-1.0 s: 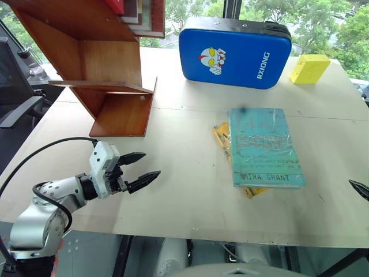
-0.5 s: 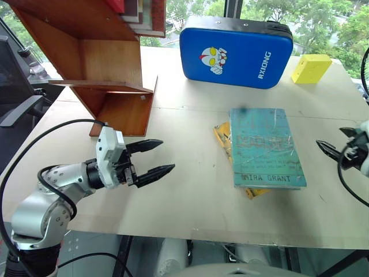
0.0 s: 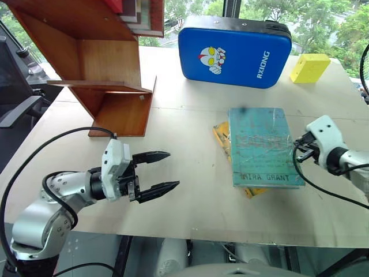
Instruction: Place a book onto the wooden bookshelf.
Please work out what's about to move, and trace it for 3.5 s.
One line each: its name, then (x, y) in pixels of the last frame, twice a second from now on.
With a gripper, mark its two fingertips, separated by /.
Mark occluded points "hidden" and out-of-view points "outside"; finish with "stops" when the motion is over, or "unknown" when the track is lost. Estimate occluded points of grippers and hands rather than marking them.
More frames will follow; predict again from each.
teal plastic-wrapped book: (264, 148) (243, 147) (239, 147) (239, 147) (224, 133) (226, 24) (116, 72) (88, 74)
left gripper: (171, 154)/(180, 182) (167, 146)/(181, 165) (192, 145)/(202, 143) (219, 151)/(227, 145) (199, 144)/(202, 142) (159, 41)/(165, 48) (117, 69)/(117, 74) (59, 51)/(67, 77)
right gripper: (291, 142)/(289, 147) (284, 142)/(282, 146) (314, 156)/(299, 178) (326, 165)/(301, 193) (317, 156)/(293, 185) (292, 111)/(274, 139) (281, 93)/(264, 129) (278, 91)/(262, 130)

